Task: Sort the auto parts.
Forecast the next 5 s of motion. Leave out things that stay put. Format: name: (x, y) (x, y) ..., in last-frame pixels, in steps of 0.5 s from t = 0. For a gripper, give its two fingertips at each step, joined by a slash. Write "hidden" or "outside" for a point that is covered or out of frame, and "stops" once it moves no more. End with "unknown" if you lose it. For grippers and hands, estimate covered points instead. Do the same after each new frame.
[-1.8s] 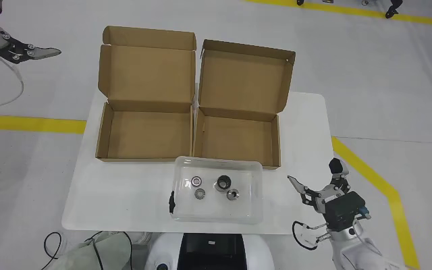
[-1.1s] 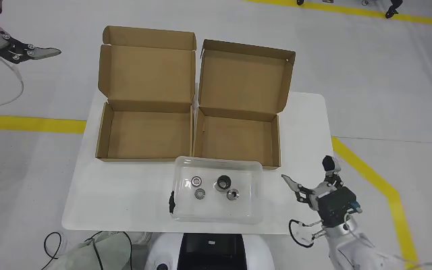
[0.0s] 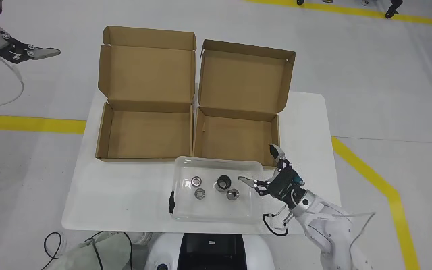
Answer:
large ribbed metal cylinder: (223, 184) (223, 184) (223, 184) (223, 184) (223, 184) hidden hidden (210, 173) (212, 154) (218, 128) (227, 108)
robot's right gripper: (238, 179)/(271, 144) (222, 193)/(245, 151) (212, 207)/(226, 165) (219, 206)/(232, 170) (217, 202)/(229, 169) (215, 201)/(225, 172) (215, 191)/(219, 179) (208, 182)/(213, 169) (199, 169)/(204, 153) (212, 138)/(221, 120) (225, 118)/(236, 95)

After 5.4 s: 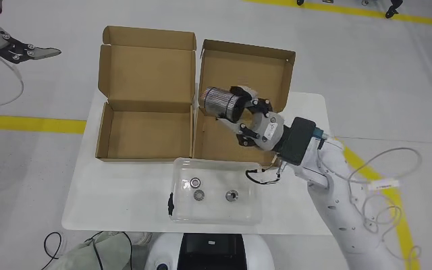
large ribbed metal cylinder: (223, 104) (217, 125) (222, 138) hidden (225, 138) stops
robot's right gripper: (218, 118)/(229, 95) (211, 134)/(219, 117) (217, 145)/(224, 132) (217, 142)/(224, 131) (216, 139)/(223, 129) (217, 142)/(227, 127) (209, 145)/(231, 111) (207, 176)/(224, 131) (217, 203)/(227, 163) (223, 209)/(231, 175) (226, 212)/(233, 182)

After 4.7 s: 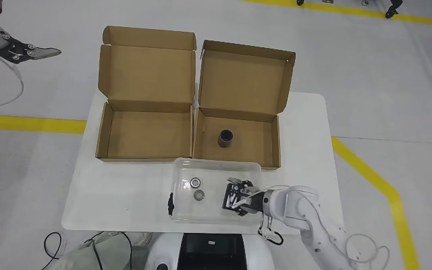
small silver metal cylinder: hidden hidden hidden hidden hidden (225, 152) (232, 139) (234, 135) (231, 131) (225, 129) (220, 129)
robot's right gripper: (224, 211)/(231, 180) (227, 212)/(233, 183) (228, 205)/(232, 189) (226, 195)/(228, 189) (214, 177)/(217, 170) (216, 157)/(220, 150) (230, 143)/(235, 136) (229, 140)/(233, 133) (227, 137)/(232, 128) (216, 134)/(221, 126) (214, 134)/(219, 126)

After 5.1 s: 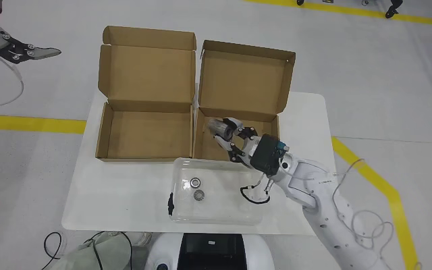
small silver metal cylinder: (220, 129) (223, 134) (241, 136) (245, 139) (244, 142) (243, 144) (241, 144) hidden hidden (240, 144) (240, 144)
robot's right gripper: (215, 135)/(219, 126) (217, 139)/(221, 132) (235, 140)/(239, 134) (242, 140)/(246, 135) (240, 145)/(244, 141) (239, 146)/(243, 142) (238, 146)/(242, 142) (234, 146)/(244, 135) (232, 138)/(244, 125) (203, 158)/(213, 135) (194, 188)/(199, 163)

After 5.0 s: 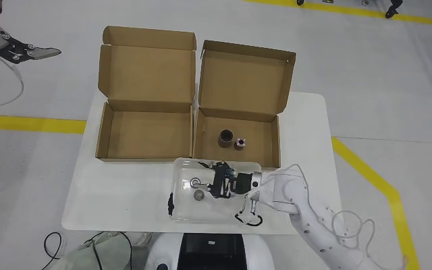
metal roller bearing: (195, 183) (195, 183) (195, 183) (195, 183) (195, 183) hidden hidden hidden hidden (188, 168) (186, 148)
robot's right gripper: (194, 188)/(199, 163) (195, 197)/(198, 173) (194, 192)/(196, 175) (194, 186)/(195, 180) (194, 193)/(197, 176) (194, 190)/(197, 176) (191, 191)/(194, 175) (192, 185)/(192, 181) (188, 180)/(189, 176) (184, 173)/(185, 168) (182, 154)/(184, 148)

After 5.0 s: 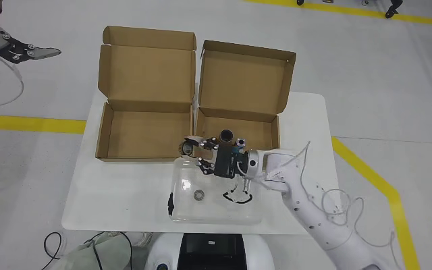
metal roller bearing: (186, 148) (178, 117) (171, 103) (171, 113) (166, 126) (168, 133) hidden hidden hidden hidden hidden
robot's right gripper: (182, 154)/(184, 148) (174, 124)/(176, 117) (168, 110)/(170, 102) (167, 118)/(169, 112) (162, 133)/(164, 127) (163, 138)/(165, 134) (167, 140)/(168, 136) (164, 146)/(165, 142) (163, 147)/(169, 130) (150, 145)/(157, 123) (150, 153)/(158, 124)

